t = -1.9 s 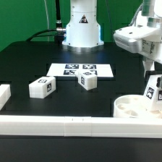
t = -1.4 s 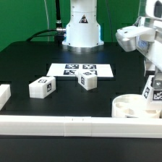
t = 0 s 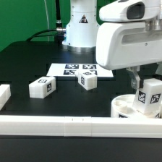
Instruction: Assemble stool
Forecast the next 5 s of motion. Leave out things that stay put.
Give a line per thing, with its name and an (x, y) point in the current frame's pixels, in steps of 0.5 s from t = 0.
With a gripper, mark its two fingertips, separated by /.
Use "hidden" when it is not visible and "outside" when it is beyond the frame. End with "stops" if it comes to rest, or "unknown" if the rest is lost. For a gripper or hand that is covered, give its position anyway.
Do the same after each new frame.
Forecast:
round white stool seat: (136, 110) (137, 110) (139, 110) (139, 110) (139, 110) (139, 110) (139, 110) (137, 110) stops
white tagged stool leg: (148, 96) (151, 97) (155, 96) (153, 96) (152, 96) (152, 95) (153, 95) (149, 96) stops
gripper: (140, 87)/(154, 84) (141, 86)/(159, 85) (147, 85)/outside (147, 85)/outside (150, 84)/outside (153, 83)/outside (158, 83)/outside (157, 80)/outside (157, 75)/outside (148, 74)/outside (145, 76)/outside

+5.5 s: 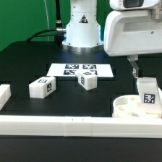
round white stool seat: (137, 110) (137, 110) (137, 110) (137, 110) (136, 110) (134, 110) (133, 110) (134, 110) (137, 111) (139, 111) (139, 111)
white tagged stool leg: (149, 96) (149, 96) (149, 96) (149, 96) (148, 96) (146, 96) (146, 96) (148, 96) (150, 97) (152, 98) (153, 98)
gripper: (142, 76)/outside (144, 80)/outside (144, 85)/(158, 76) (145, 92)/(154, 82) (147, 90)/(152, 84) (141, 89)/(151, 85) (139, 88)/(154, 86) (139, 87)/(157, 87) (143, 87)/(161, 89) (146, 87)/(161, 90) (150, 87)/(161, 91)

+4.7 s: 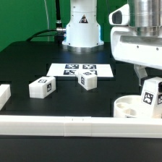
gripper: (147, 86)/(161, 90) (152, 86)/(161, 91) (155, 86)/(161, 91) (152, 78)/outside (148, 80)/outside (144, 80)/outside (143, 83)/outside (149, 86)/outside (152, 87)/outside (156, 87)/(158, 78) (161, 95)/(150, 85)

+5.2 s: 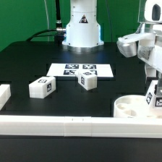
white tagged stool leg: (155, 99) (155, 99) (152, 100) (149, 101) (147, 101) (144, 101) (141, 101) stops
gripper: (161, 95)/(150, 86) (156, 92)/(152, 87) (146, 92)/(149, 88) (142, 92)/(153, 89) (142, 91)/(158, 89) (135, 91)/(154, 91) (131, 91)/(153, 92) (124, 84)/(160, 84) (107, 70)/(142, 70) (108, 71)/(142, 71) (91, 67)/(121, 66)

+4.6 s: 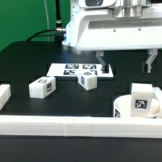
gripper: (109, 72)/(142, 72) (91, 68)/(120, 67) (96, 68)/(123, 68) (97, 69)/(122, 68) (89, 73)/(110, 70) (88, 72)/(107, 68) (86, 74)/(105, 70) (79, 79)/(99, 76) (76, 79)/(96, 76) (77, 80)/(97, 76) (78, 82)/(97, 79)

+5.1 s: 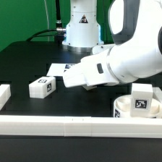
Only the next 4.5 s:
white tagged stool leg: (87, 79) (88, 79) (88, 79) (94, 73) (100, 67) (106, 61) (108, 60) (111, 59) (114, 58) (118, 57)
gripper: (78, 83)/(97, 79) (83, 82)/(92, 80) (83, 82)/(92, 80) (92, 66)/(103, 65) (96, 62)/(108, 61) (101, 63)/(113, 62) (107, 59)/(120, 58) (111, 53)/(125, 53) (104, 55)/(119, 55) (113, 53)/(129, 53)

